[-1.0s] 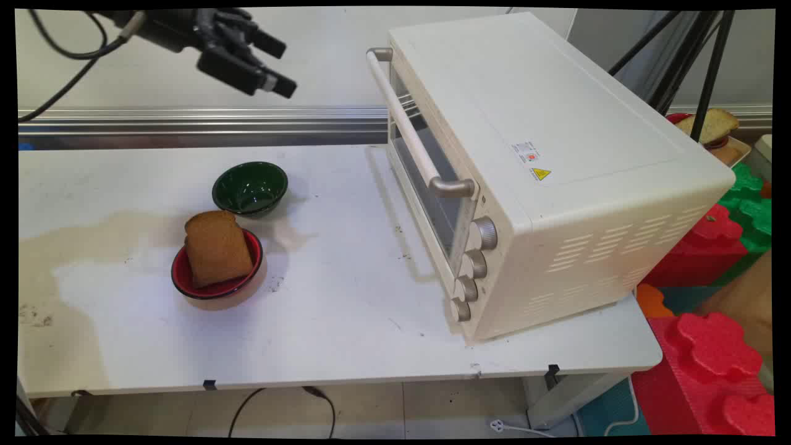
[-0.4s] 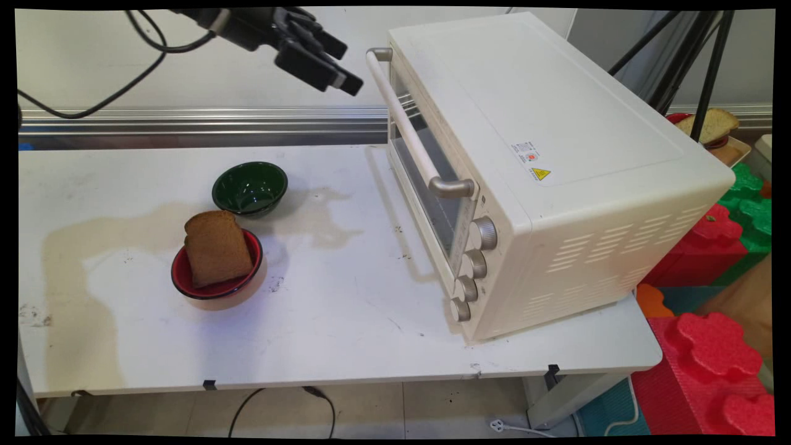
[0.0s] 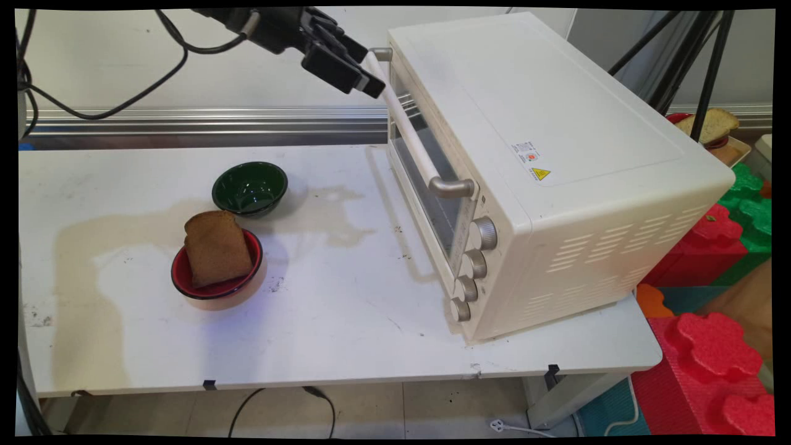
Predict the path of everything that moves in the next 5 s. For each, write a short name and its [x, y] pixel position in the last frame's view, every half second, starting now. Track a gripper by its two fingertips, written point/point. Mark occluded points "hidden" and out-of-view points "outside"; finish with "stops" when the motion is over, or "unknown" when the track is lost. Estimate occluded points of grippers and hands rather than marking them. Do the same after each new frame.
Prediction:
toaster oven glass door: [425, 163] [425, 163] [425, 163] [425, 163] [425, 163] [418, 166] [402, 172] [385, 180] [370, 192] [361, 202] [357, 210]
black robot gripper: [382, 90]/[366, 57] [396, 97]/[383, 71] [407, 95]/[395, 84] [416, 103]/[406, 101] [419, 115]/[409, 114] [411, 126]/[401, 125] [383, 142]/[374, 140] [351, 165]/[342, 163] [321, 192]/[313, 189] [307, 215]/[298, 211] [301, 232]/[293, 227]

